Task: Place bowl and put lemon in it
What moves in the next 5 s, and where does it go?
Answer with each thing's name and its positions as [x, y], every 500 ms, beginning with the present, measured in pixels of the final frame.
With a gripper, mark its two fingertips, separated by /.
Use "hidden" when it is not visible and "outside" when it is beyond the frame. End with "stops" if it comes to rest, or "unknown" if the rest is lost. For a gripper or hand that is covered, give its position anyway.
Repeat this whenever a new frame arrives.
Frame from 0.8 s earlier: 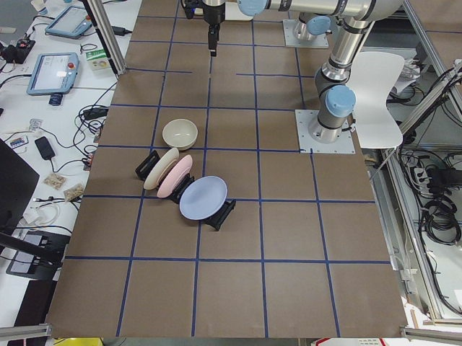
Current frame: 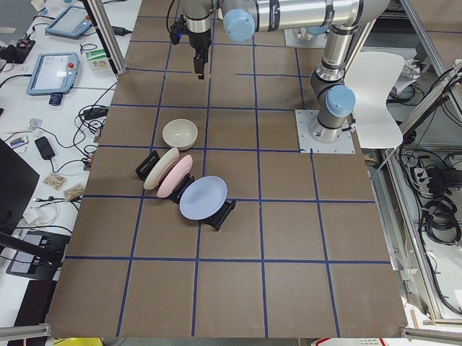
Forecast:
cream bowl: [180, 134] [180, 134] [180, 134] [180, 134] [180, 134] [182, 131] [184, 109] [186, 83] [197, 69] [205, 63] [205, 65]
left gripper: [201, 79]/[199, 73] [194, 102]/[192, 95] [188, 126]/[185, 118] [181, 149]/[178, 141] [180, 149]/[178, 143] [180, 146]/[179, 142] [183, 124]/[181, 120] [185, 96]/[184, 93] [198, 80]/[197, 77] [205, 74]/[203, 70] [203, 75]/[202, 70]

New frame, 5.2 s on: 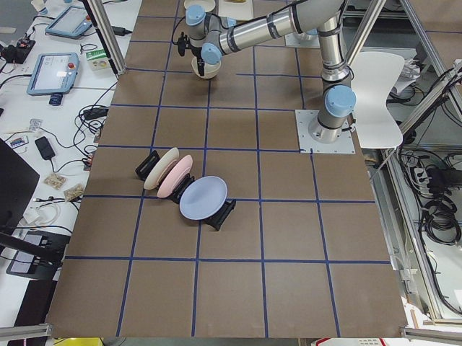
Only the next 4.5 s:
left gripper: [202, 76]/[201, 70] [196, 69]/[193, 64] [200, 65]/[198, 60] [206, 60]/[204, 55] [212, 56]/[211, 51] stops
right gripper: outside outside outside outside [205, 66]/[205, 57] [207, 70]/[207, 60] [209, 60]/[208, 51] [210, 47]/[209, 39] outside outside

